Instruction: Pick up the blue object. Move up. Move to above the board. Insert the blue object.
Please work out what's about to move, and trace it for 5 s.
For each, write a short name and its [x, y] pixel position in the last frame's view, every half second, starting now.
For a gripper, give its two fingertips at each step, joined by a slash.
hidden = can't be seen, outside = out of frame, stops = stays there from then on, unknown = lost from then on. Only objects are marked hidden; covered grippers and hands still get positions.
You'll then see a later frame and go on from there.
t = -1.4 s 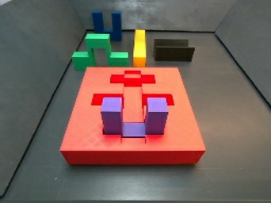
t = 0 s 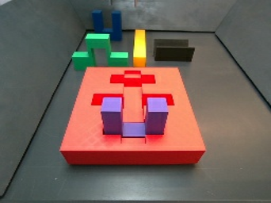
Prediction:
blue U-shaped block: [107, 26] [107, 26] [107, 26] [107, 26] [108, 24] [108, 22] [108, 19] [106, 5] hidden hidden hidden
gripper: [135, 6]/[112, 4] [131, 12]/[108, 10] [130, 19]/[108, 17] [124, 23]/[111, 22] [122, 22]/[112, 21] [124, 21]/[114, 20] [123, 16]/[112, 16] [122, 1]/[111, 1] outside outside outside

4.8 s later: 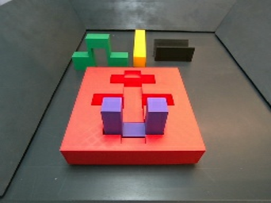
blue U-shaped block: hidden hidden hidden [123, 5] [140, 27] [143, 37] [146, 46] [142, 53] [135, 58] [132, 61] [132, 62]
gripper: outside outside outside outside [170, 33]/[151, 32] [176, 43]/[158, 42] [175, 44]/[157, 43] [169, 50]/[151, 50] [157, 53]/[140, 53] [157, 57]/[140, 57] [158, 62]/[141, 62]

